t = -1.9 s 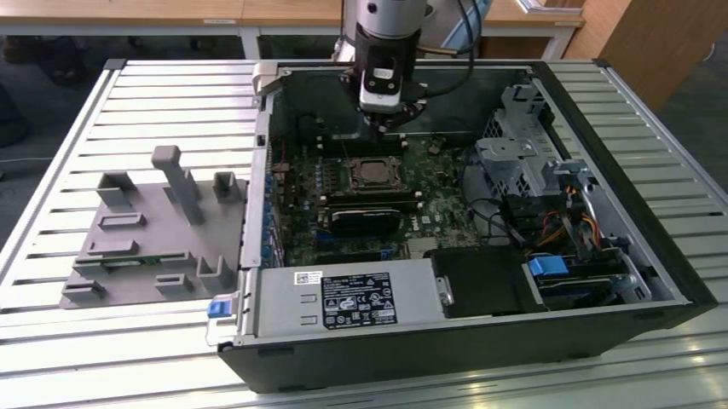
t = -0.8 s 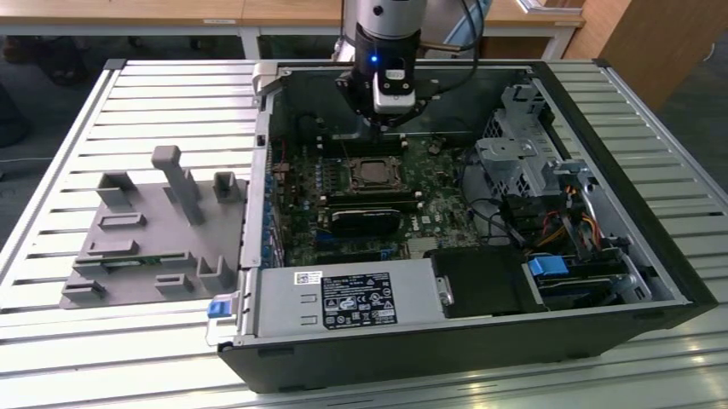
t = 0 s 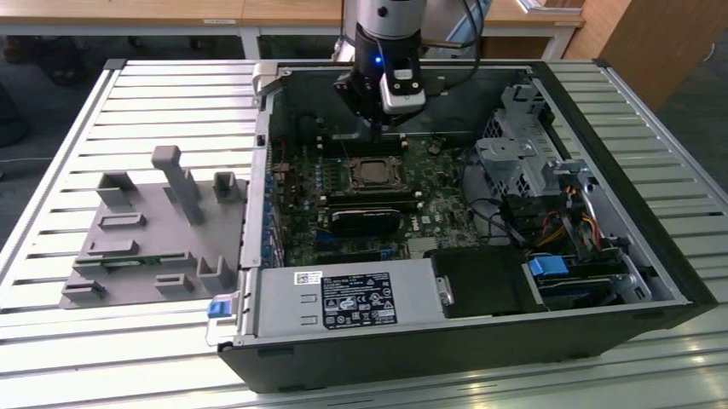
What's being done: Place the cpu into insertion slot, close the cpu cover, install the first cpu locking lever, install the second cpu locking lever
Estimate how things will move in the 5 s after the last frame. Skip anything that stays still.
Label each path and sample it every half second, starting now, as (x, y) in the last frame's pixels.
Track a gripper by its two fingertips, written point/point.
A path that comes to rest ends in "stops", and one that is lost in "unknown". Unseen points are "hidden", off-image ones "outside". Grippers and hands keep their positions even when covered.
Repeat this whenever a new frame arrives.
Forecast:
gripper: (375, 147)/(374, 147) (375, 147)/(374, 147) (375, 147)/(374, 147) (375, 147)/(373, 147) (374, 148)/(373, 148) (372, 148)/(371, 148) (367, 149)/(365, 149) (363, 150)/(361, 150) (360, 151)/(359, 151) (350, 152)/(349, 152) (343, 152)/(342, 152)

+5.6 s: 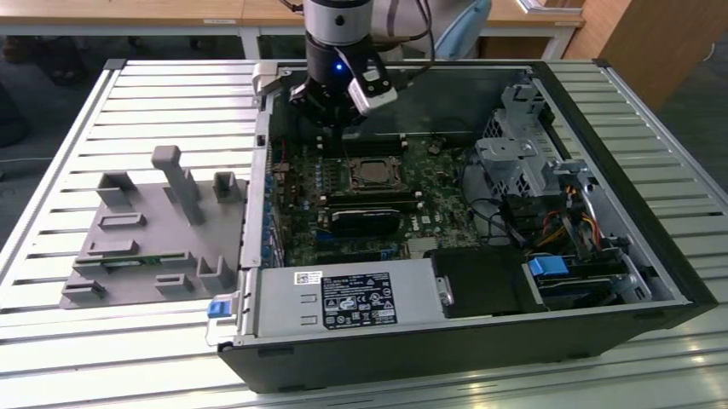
metal CPU locking lever: (345, 149) (345, 149) (345, 149) (345, 149) (347, 148) (349, 146) (358, 147) (369, 149) stops
gripper: (337, 150)/(336, 150) (333, 149)/(332, 149) (331, 147)/(330, 147) (331, 145)/(329, 145) (334, 145)/(333, 145) (341, 144)/(339, 144) (350, 144)/(349, 144) (357, 144)/(356, 144) (357, 143)/(356, 143) (358, 144)/(357, 144) (364, 145)/(363, 145)

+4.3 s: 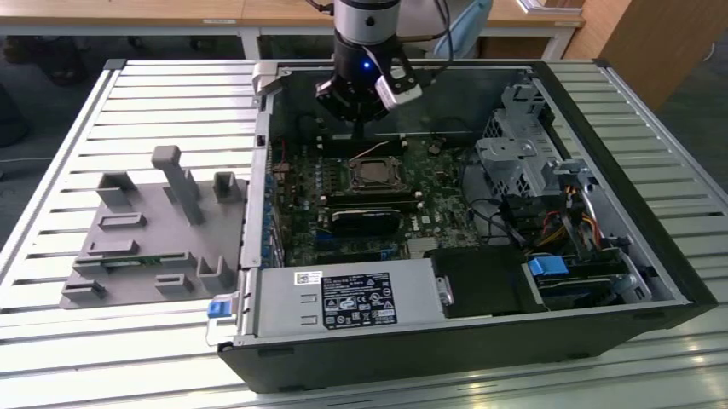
gripper: (357, 144)/(356, 144) (361, 145)/(360, 145) (366, 146)/(365, 146) (368, 149)/(367, 149) (372, 149)/(371, 149) (374, 150)/(373, 150) (375, 151)/(374, 151) (377, 152)/(376, 152) stops

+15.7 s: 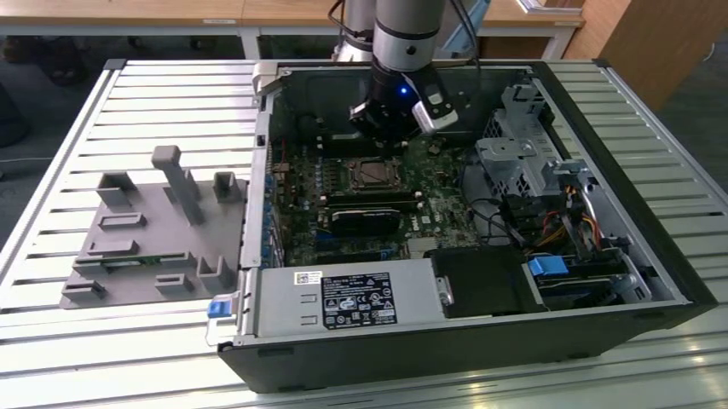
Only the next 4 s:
gripper: (385, 164)/(384, 164) (386, 169)/(385, 169) (387, 169)/(386, 169) (388, 173)/(386, 173) (388, 177)/(387, 177) (389, 178)/(387, 179) (389, 180)/(388, 180) stops

